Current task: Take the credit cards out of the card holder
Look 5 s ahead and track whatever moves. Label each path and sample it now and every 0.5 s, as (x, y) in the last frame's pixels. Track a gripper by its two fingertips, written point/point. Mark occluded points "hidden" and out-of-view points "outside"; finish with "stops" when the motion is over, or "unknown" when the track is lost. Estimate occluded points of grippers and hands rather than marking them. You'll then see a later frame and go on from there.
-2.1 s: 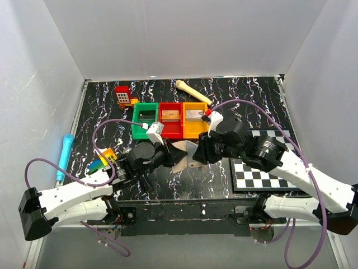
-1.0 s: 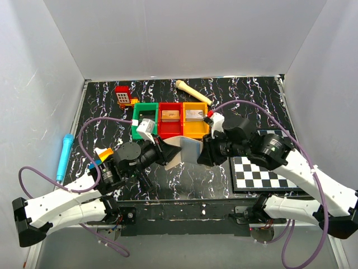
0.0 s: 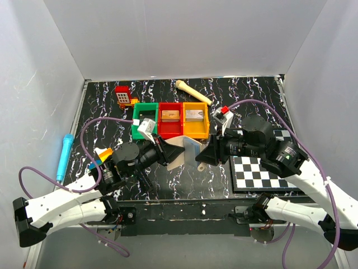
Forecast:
robot's left gripper: (183, 147)/(184, 147) (183, 148)/(184, 148) (185, 148)/(186, 148) (185, 150)/(186, 150) (183, 149)/(190, 151) (185, 148)/(194, 152) (186, 150)/(194, 153) (183, 149)/(193, 153) (184, 149)/(195, 153) stops

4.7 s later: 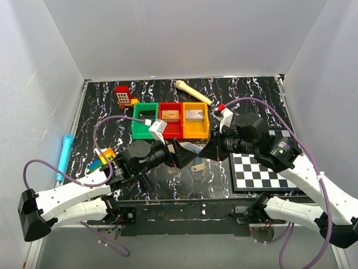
robot's left gripper: (185, 150)/(197, 153) (183, 150)/(190, 152) (184, 150)/(193, 152) (185, 150)/(186, 151) (183, 151)/(184, 151) (184, 150)/(184, 151) (185, 151)/(186, 151) (187, 152)/(188, 152) (187, 152)/(191, 154) (185, 150)/(194, 155) (186, 152)/(187, 152)

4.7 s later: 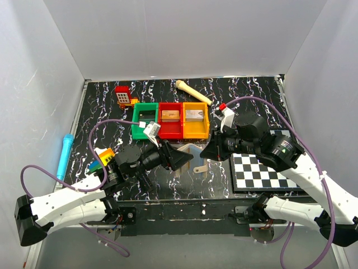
beige card holder: (190, 160) (188, 165) (187, 170) (186, 174) (191, 174) (190, 174) stops
gold credit card: (184, 161) (182, 166) (180, 170) (180, 174) (184, 174) (181, 174) stops
robot's left gripper: (186, 152)/(193, 155) (183, 153)/(183, 153) (174, 159)/(175, 160) (181, 165)/(182, 165) (184, 165)/(185, 165) (180, 166)/(181, 166) (176, 166)/(182, 165) (166, 162)/(177, 162) (176, 163)/(183, 163) (175, 171)/(180, 170) (173, 173)/(178, 173)
robot's right gripper: (201, 154)/(201, 154) (202, 155)/(202, 155) (201, 155)/(208, 152) (200, 161)/(204, 159) (195, 167)/(195, 167) (196, 177)/(196, 177) (197, 176)/(197, 176) (198, 176)/(198, 176) (199, 176)/(199, 176) (193, 168)/(195, 168) (187, 170)/(190, 170)

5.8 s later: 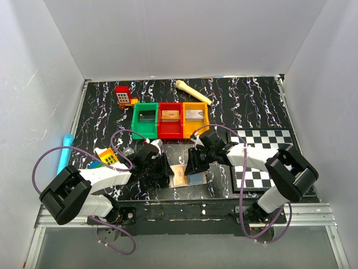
robot's left gripper: (169, 174)/(173, 174) (170, 175)/(173, 174) (171, 174)/(173, 174) (171, 174)/(173, 174) (170, 174)/(172, 173) (173, 168)/(175, 167) (176, 170)/(178, 169) stops

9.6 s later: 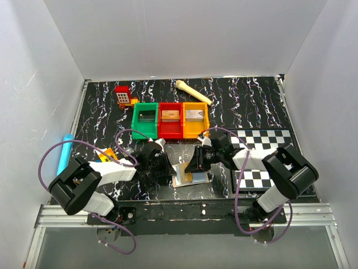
gold credit card: (185, 173) (186, 173) (186, 173) (188, 172) (191, 171) (195, 168) (193, 156) (184, 143) (179, 143) (179, 145) (178, 147)
robot's left gripper: (175, 173)/(176, 173) (175, 173)/(176, 173) (175, 173)/(176, 173) (175, 173)/(176, 173) (175, 173)/(176, 173) (172, 167)/(181, 166) (171, 151)/(182, 150) (167, 149)/(173, 151) (173, 148)/(178, 150) (177, 147)/(177, 147) (174, 146)/(174, 146)
robot's right gripper: (185, 170)/(187, 171) (187, 170)/(189, 171) (189, 171)/(189, 171) (190, 170)/(190, 170) (195, 169)/(195, 169) (197, 164)/(197, 164) (200, 154)/(200, 154) (188, 142)/(188, 142) (184, 142)/(184, 142) (182, 144)/(182, 144) (185, 149)/(187, 147)

